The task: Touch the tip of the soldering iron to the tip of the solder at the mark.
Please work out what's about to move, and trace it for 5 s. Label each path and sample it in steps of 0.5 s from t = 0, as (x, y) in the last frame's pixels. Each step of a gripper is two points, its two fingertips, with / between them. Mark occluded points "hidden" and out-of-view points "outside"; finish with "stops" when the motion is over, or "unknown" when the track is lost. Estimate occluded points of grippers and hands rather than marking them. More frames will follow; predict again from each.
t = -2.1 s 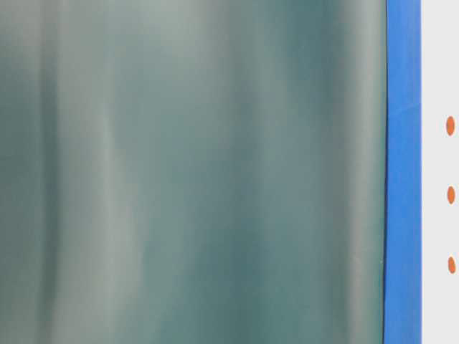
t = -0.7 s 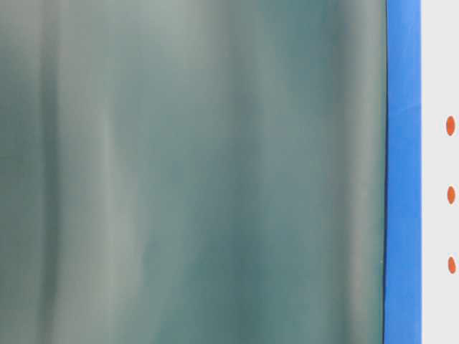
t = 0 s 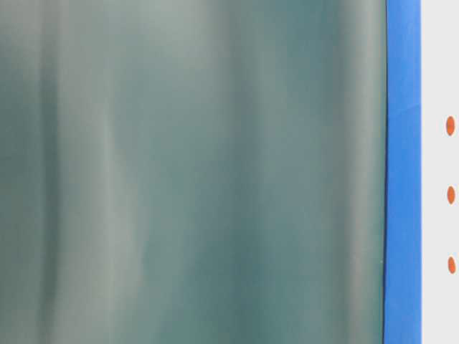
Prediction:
red-handled soldering iron: hidden hidden hidden hidden (442, 30) (411, 46) (380, 65) (378, 75) (378, 86) (389, 107) (414, 134)
yellow solder wire: hidden hidden hidden hidden (454, 279) (418, 284) (391, 293) (440, 315) (452, 308) (455, 307) (455, 307)
left gripper: outside outside outside outside outside outside (385, 315)/(382, 308) (424, 343)/(421, 343) (439, 343)/(436, 339) (444, 343)/(441, 339) (444, 343)/(441, 340)
right gripper: outside outside outside outside outside outside (395, 37)/(392, 32) (392, 55)/(389, 51) (392, 69)/(390, 65) (405, 93)/(402, 89) (431, 122)/(428, 118)

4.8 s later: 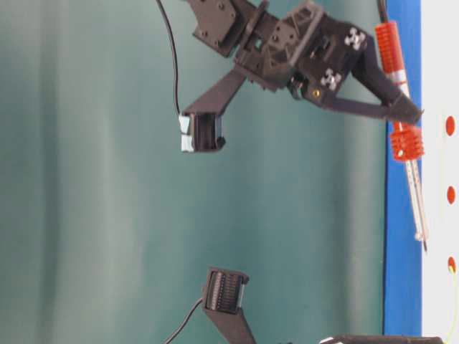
red-handled soldering iron: (404, 129) (424, 139) (423, 141) (423, 141) (424, 140) (424, 140) (424, 140) (424, 140) (417, 131) (400, 109) (387, 88)
yellow solder wire: (455, 307) (455, 307) (456, 307) (456, 307) (457, 307) (457, 307) (457, 307) (439, 310) (407, 318) (394, 324) (388, 323)
right gripper: (420, 118)/(417, 113) (440, 127)/(437, 123) (440, 128)/(437, 124) (440, 127)/(437, 123) (440, 127)/(437, 122) (440, 126)/(437, 122) (440, 126)/(437, 122) (440, 126)/(437, 122) (432, 117)/(429, 113) (414, 96)/(411, 92) (400, 70)/(397, 65)

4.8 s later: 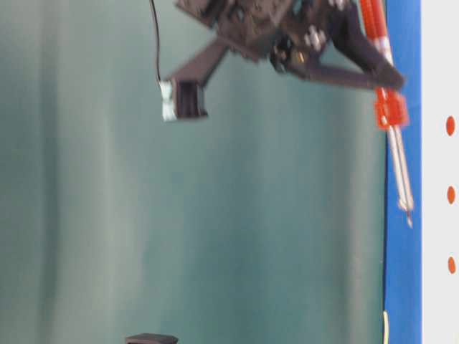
red-handled soldering iron: (389, 97) (383, 74) (380, 60) (385, 60) (397, 60) (413, 63) (423, 73) (428, 77) stops
yellow solder wire: (386, 328) (391, 315) (403, 293) (426, 272) (439, 276) stops
left gripper: outside outside (398, 315)/(395, 310) (435, 267)/(432, 257) (451, 268)/(448, 258) (455, 272)/(451, 262) stops
right gripper: (403, 84)/(400, 79) (396, 51)/(394, 46) (394, 30)/(391, 26) (399, 30)/(396, 26) (410, 31)/(408, 27) (426, 35)/(423, 31) (437, 46)/(434, 42) (443, 52)/(440, 47) stops

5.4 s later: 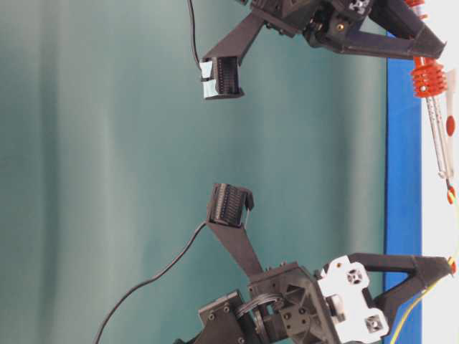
red-handled soldering iron: (428, 77) (428, 77) (428, 77) (428, 77) (410, 65) (388, 38) (394, 37) (394, 37) (403, 37) (427, 35) (433, 36)
yellow solder wire: (440, 278) (437, 281) (421, 287) (395, 295) (393, 295) (392, 292) (384, 273) (388, 240) (411, 231) (419, 231) (421, 231)
left gripper: (453, 272)/(449, 262) (450, 273)/(446, 263) (428, 289)/(424, 279) (392, 316)/(388, 306) (390, 316)/(386, 306) (389, 313)/(384, 303) (389, 277)/(386, 267) (411, 215)/(407, 205) (444, 197)/(439, 188) (453, 198)/(448, 188) (455, 199)/(451, 189)
right gripper: (443, 52)/(440, 47) (443, 52)/(440, 47) (443, 52)/(440, 47) (443, 52)/(440, 47) (432, 49)/(430, 44) outside outside outside outside outside outside

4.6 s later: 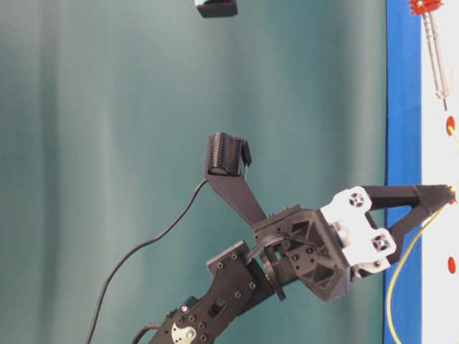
red-handled soldering iron: (432, 34) (433, 37) (434, 39) (434, 40) (434, 40) (434, 40) (434, 40) (434, 40) (434, 40) (434, 40) (400, 41)
yellow solder wire: (420, 231) (421, 231) (421, 231) (422, 232) (422, 232) (420, 231) (421, 232) (422, 233) (408, 250) (390, 272) (378, 286)
left gripper: (455, 199)/(450, 188) (455, 199)/(451, 189) (456, 199)/(452, 189) (456, 200)/(452, 190) (456, 200)/(452, 190) (455, 199)/(450, 188) (456, 200)/(452, 190) (457, 202)/(452, 192) (429, 236)/(425, 226) (395, 278)/(390, 268) (375, 310)/(370, 300)

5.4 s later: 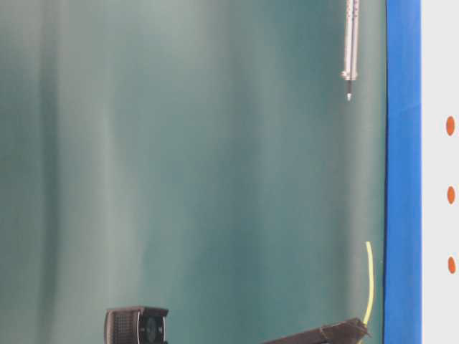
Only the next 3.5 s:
red-handled soldering iron: (351, 42) (351, 46) (364, 52) hidden hidden hidden hidden hidden
left gripper: (367, 331)/(361, 321) (364, 341)/(359, 332) outside outside outside outside outside outside

